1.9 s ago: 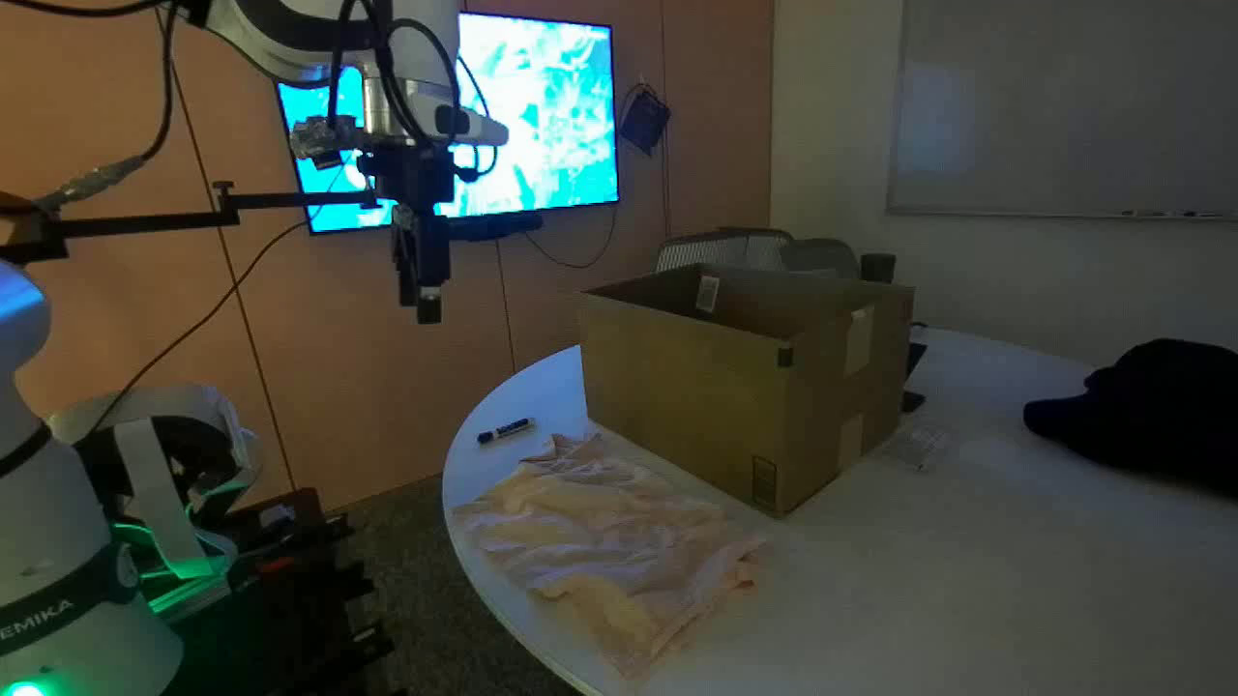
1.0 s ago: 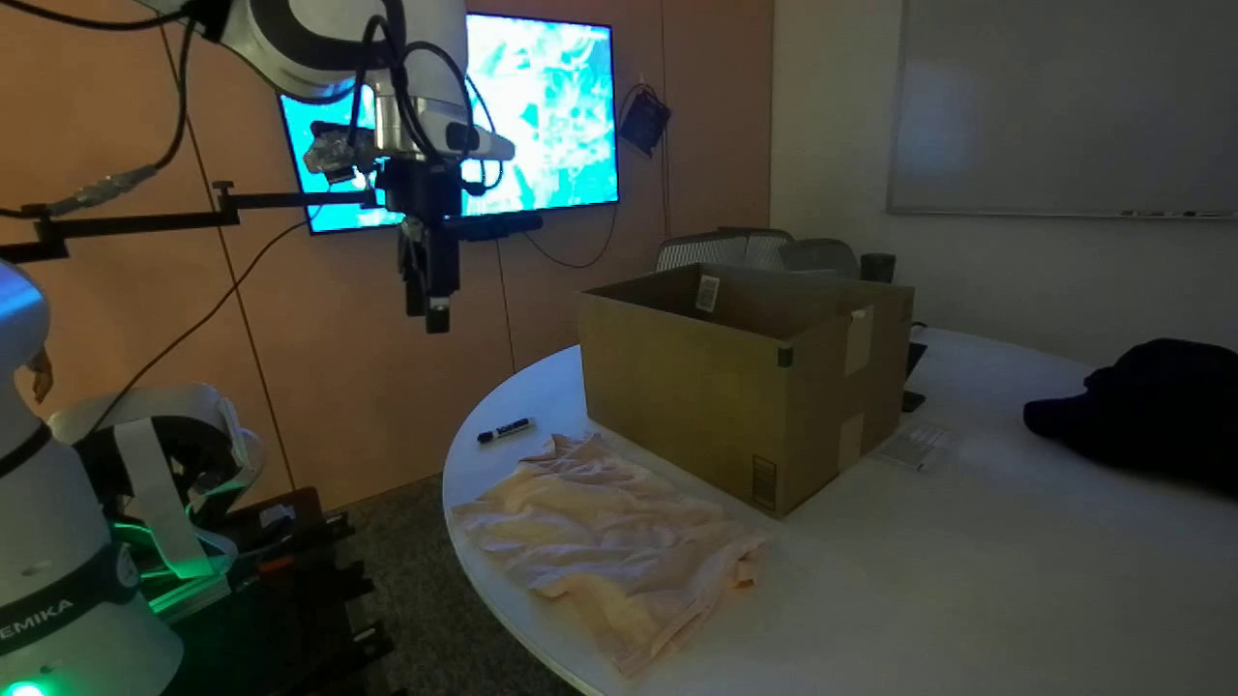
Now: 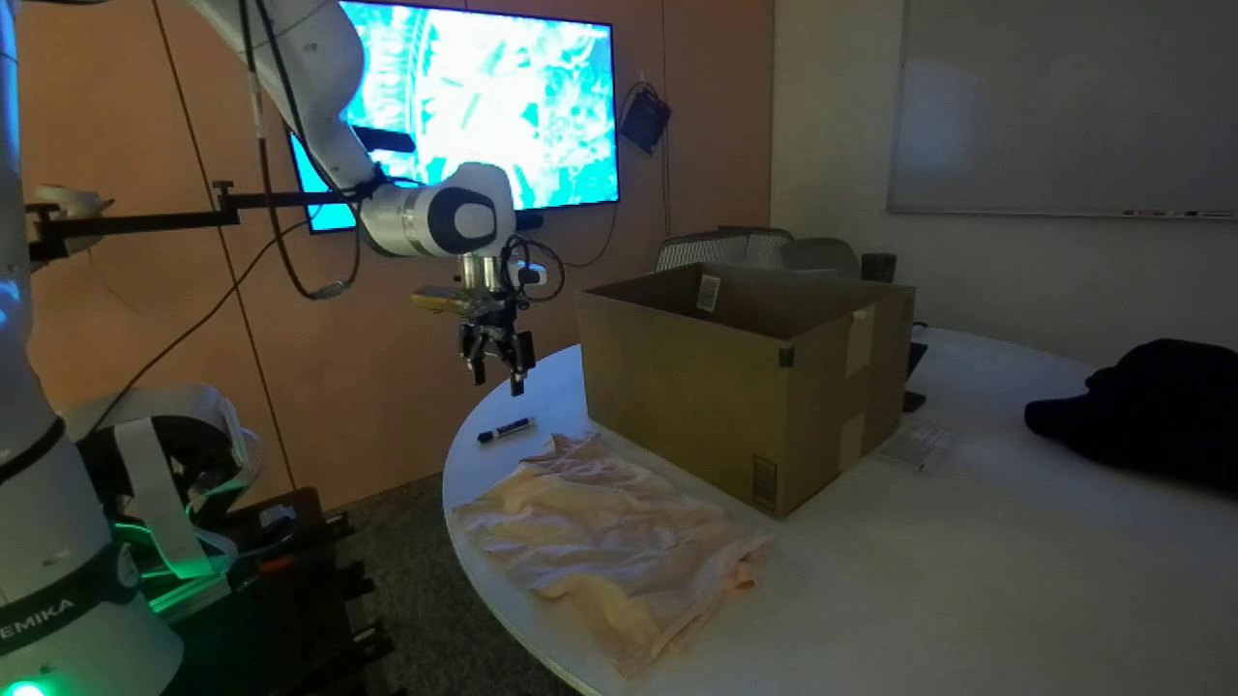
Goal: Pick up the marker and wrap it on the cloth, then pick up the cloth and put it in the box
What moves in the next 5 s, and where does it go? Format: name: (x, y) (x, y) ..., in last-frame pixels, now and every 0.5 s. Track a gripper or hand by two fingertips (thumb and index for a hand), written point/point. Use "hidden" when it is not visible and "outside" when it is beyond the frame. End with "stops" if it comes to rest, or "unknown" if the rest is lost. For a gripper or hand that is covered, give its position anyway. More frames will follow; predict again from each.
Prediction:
black and white marker: (505, 431) (505, 431) (505, 431) (505, 431) (505, 431) (502, 430) (498, 425) (508, 410) (527, 421) (549, 461) (573, 496)
human hand on the right: (70, 205)/(101, 218) (94, 229)/(120, 241) (104, 249)/(128, 263) outside outside outside outside outside outside outside outside
gripper: (518, 393)/(481, 384) (521, 404)/(487, 393) (522, 412)/(491, 400) (529, 433)/(499, 421) (527, 434)/(504, 424) (513, 427)/(509, 426) (507, 429)/(502, 427) (519, 411)/(515, 410) (540, 421)/(537, 419) (564, 463)/(561, 461) (586, 497)/(583, 494)

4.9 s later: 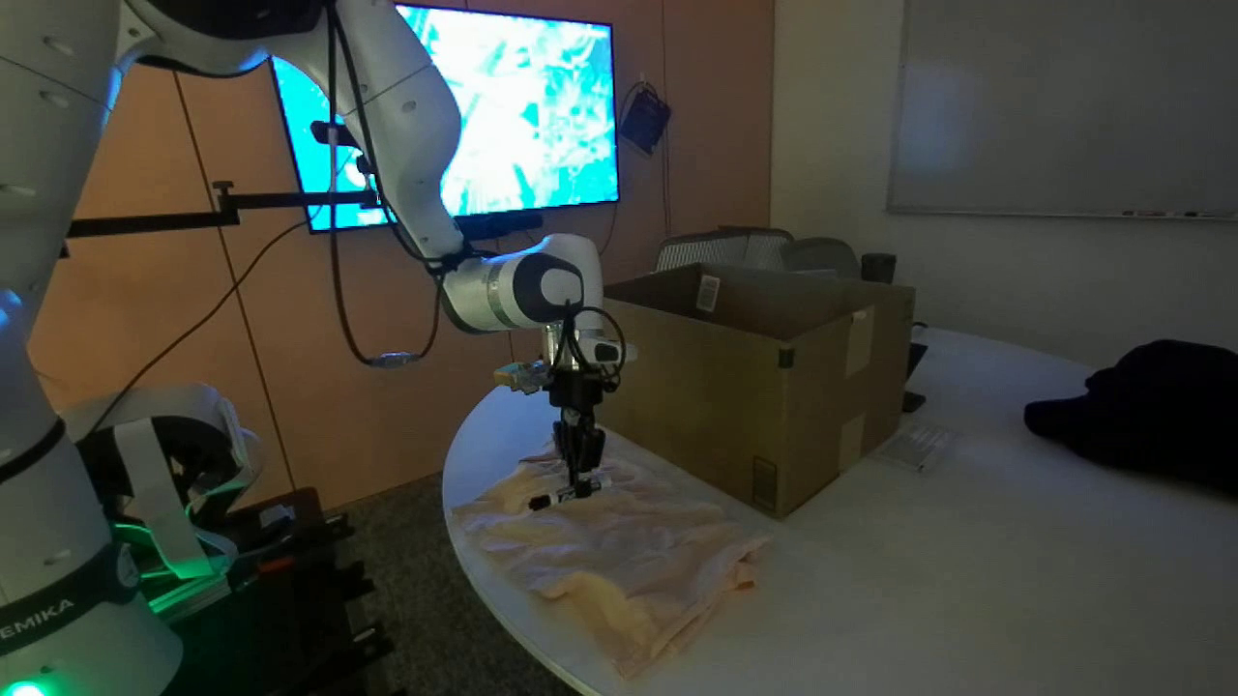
black and white marker: (571, 493) (584, 512) stops
gripper: (583, 495)/(580, 493) (597, 515)/(594, 513) (606, 517)/(590, 506) (591, 484)/(564, 471) (545, 476)/(519, 461) (522, 496)/(495, 479) (523, 505)/(495, 486) (534, 490)/(506, 471) (553, 490)/(523, 471) (564, 498)/(543, 484) (551, 493)/(548, 491)

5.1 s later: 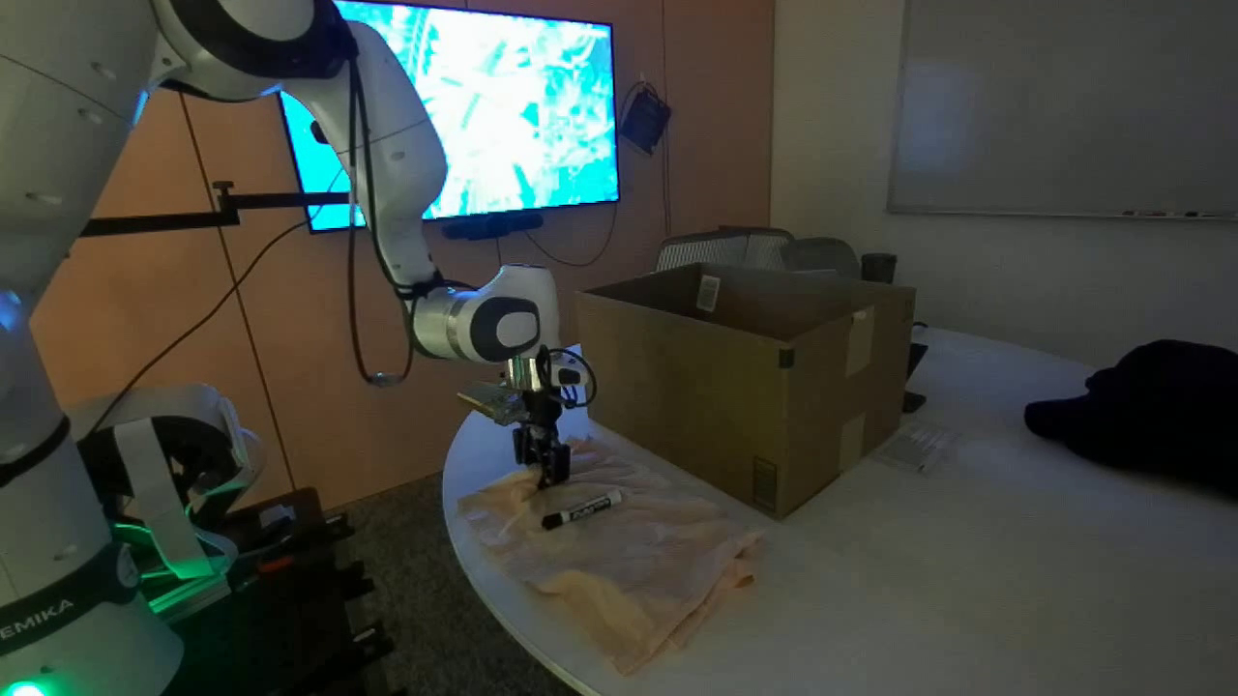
gripper: (545, 491)/(545, 491) (548, 481)/(547, 481) (594, 481)/(593, 480) (616, 550)/(615, 549) (622, 570)/(615, 558) (622, 532)/(607, 507) (620, 568)/(607, 526) (623, 611)/(603, 557) (625, 637)/(602, 581) (617, 631)/(602, 599) (609, 586)/(608, 585)

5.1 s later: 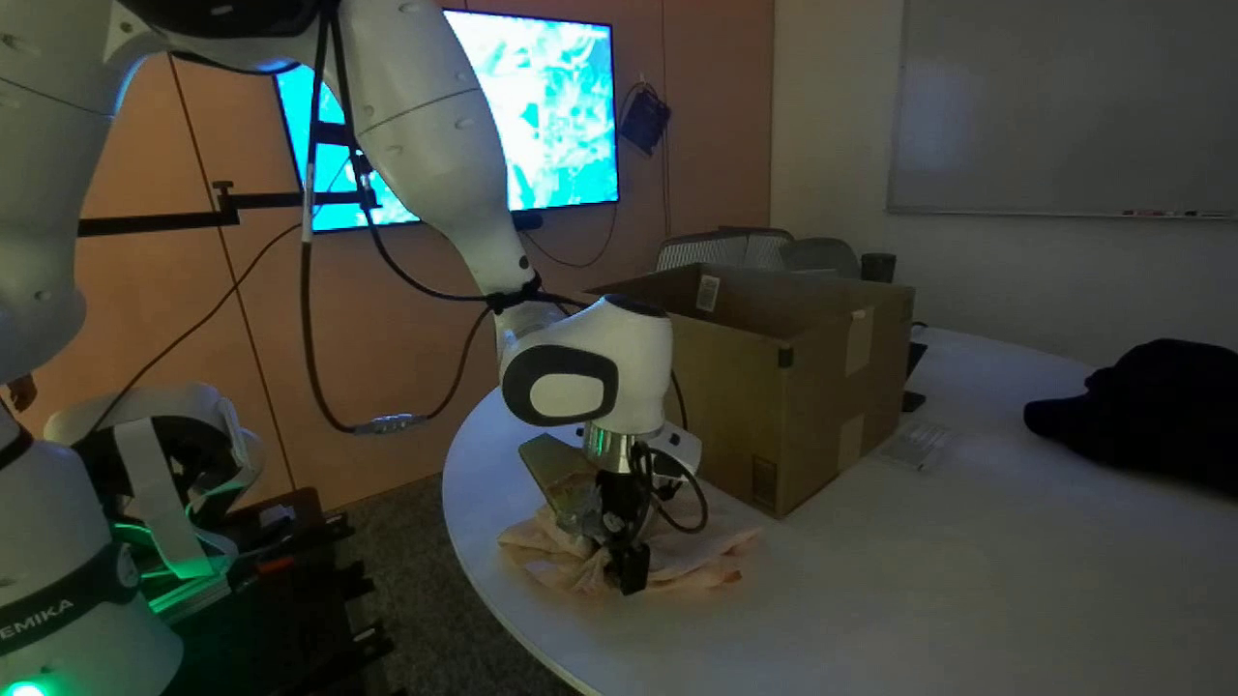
peach cloth: (625, 537) (625, 520) (593, 491) (553, 459) (549, 448) (553, 447) (553, 449) (553, 449) (553, 452) (553, 453) (542, 458)
human hand on the left: (31, 394)/(21, 412) (34, 391)/(24, 409) (34, 389)/(26, 404) (33, 387)/(27, 400) outside outside outside outside outside outside (62, 385)/(64, 402)
gripper: (608, 580)/(607, 579) (608, 529)/(606, 527) (569, 464)/(567, 463) (507, 464)/(505, 463) (508, 459)/(495, 457) (528, 422)/(486, 420) (545, 409)/(499, 405) (562, 437)/(523, 424) (572, 457)/(540, 440) (565, 462)/(543, 451) (548, 462)/(540, 459)

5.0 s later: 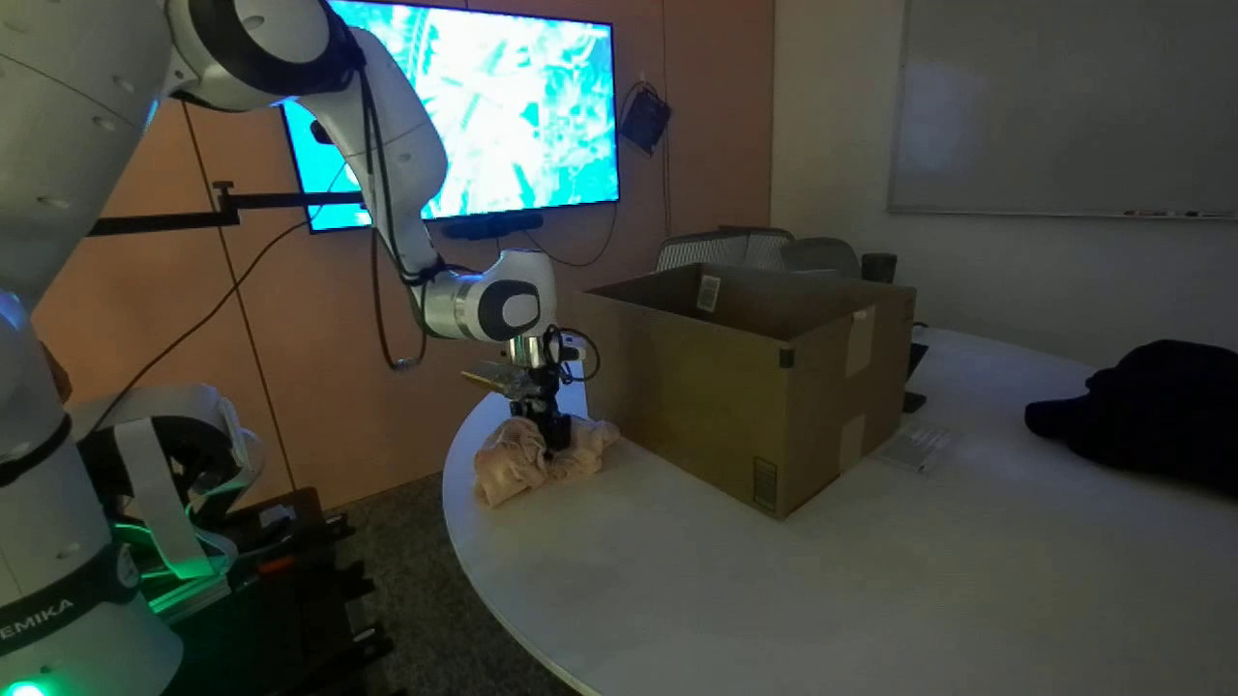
peach cloth: (542, 458) (547, 411) (595, 343) (646, 274) (686, 270) (715, 298) (743, 325) hidden hidden hidden hidden
human hand on the left: (62, 385)/(64, 402) (89, 381)/(93, 397) (107, 379)/(115, 392) (124, 378)/(136, 388) (129, 377)/(143, 386) (135, 377)/(151, 385) (141, 377)/(160, 383) (144, 376)/(162, 383) (148, 375)/(164, 383) (134, 375)/(147, 385) (113, 380)/(127, 391)
human hand on the right: outside outside outside (166, 52)/(193, 54) (188, 66)/(213, 64) outside outside outside outside outside outside
gripper: (548, 462)/(540, 459) (554, 420)/(548, 418) (578, 331)/(574, 330) (655, 259)/(650, 258) (697, 272)/(691, 272) (716, 279)/(710, 279) (734, 276)/(711, 278) (742, 261)/(701, 266) (716, 236)/(674, 243) (666, 179)/(627, 190) (592, 167)/(565, 175)

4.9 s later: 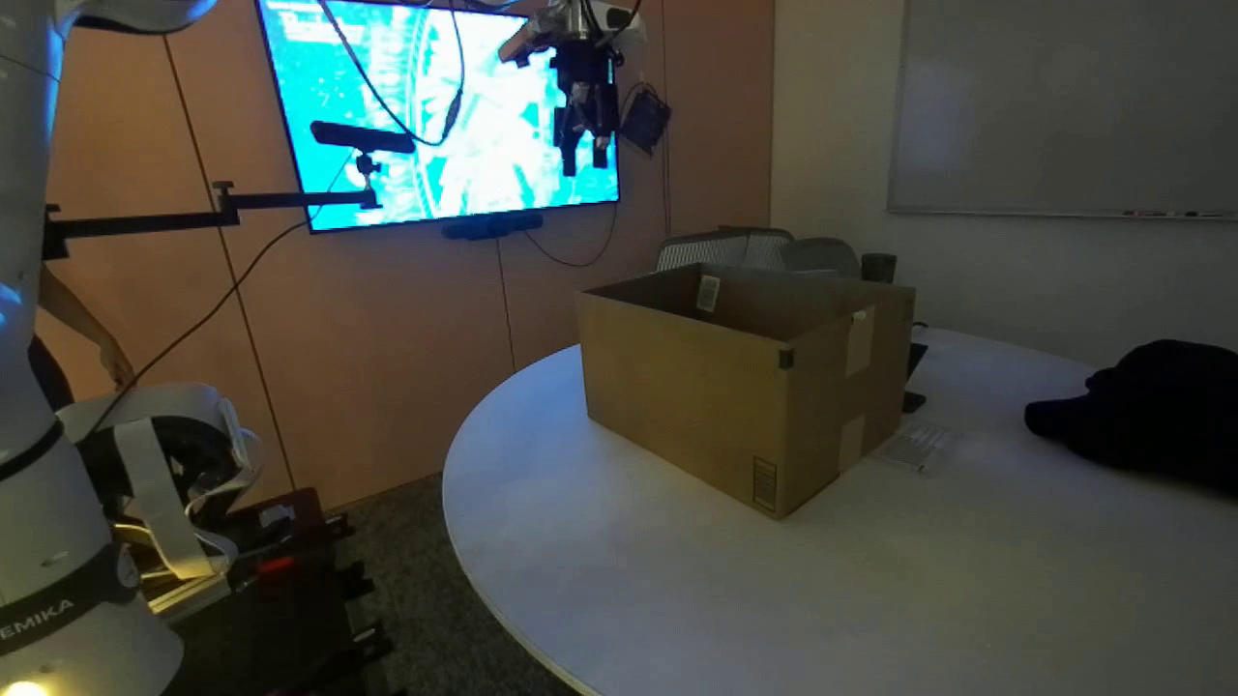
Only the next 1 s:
gripper: (602, 167)/(574, 176) (527, 173)/(509, 183) (464, 225)/(450, 232)

